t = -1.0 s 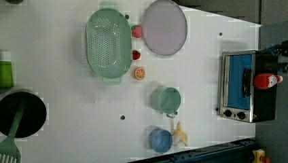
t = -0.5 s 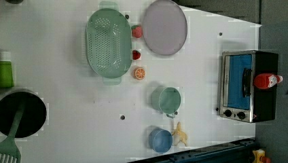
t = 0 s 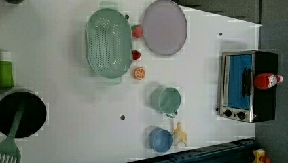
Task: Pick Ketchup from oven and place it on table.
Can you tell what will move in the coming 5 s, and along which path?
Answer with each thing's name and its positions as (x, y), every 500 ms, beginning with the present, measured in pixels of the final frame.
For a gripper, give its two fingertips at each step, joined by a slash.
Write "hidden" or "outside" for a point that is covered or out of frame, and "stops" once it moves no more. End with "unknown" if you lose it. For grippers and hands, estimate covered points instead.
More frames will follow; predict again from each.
red ketchup bottle: (267, 81) (267, 81) (267, 81) (267, 81) (268, 81) (274, 84) (267, 83) (246, 78) (226, 73) (209, 74) (196, 80)
robot gripper: outside (281, 73)/(285, 93) (278, 69)/(278, 89) (276, 69)/(276, 89) (272, 72)/(271, 89) (274, 75)/(274, 91) (265, 76)/(267, 90) (240, 75)/(248, 84) (216, 73)/(229, 78) (198, 75)/(213, 78) (188, 80)/(202, 83)

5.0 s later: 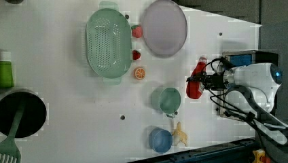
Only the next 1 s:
red ketchup bottle: (197, 80) (192, 82) (188, 84)
robot gripper: (187, 80)/(201, 83) (199, 74)/(211, 82) (212, 68)/(222, 82)

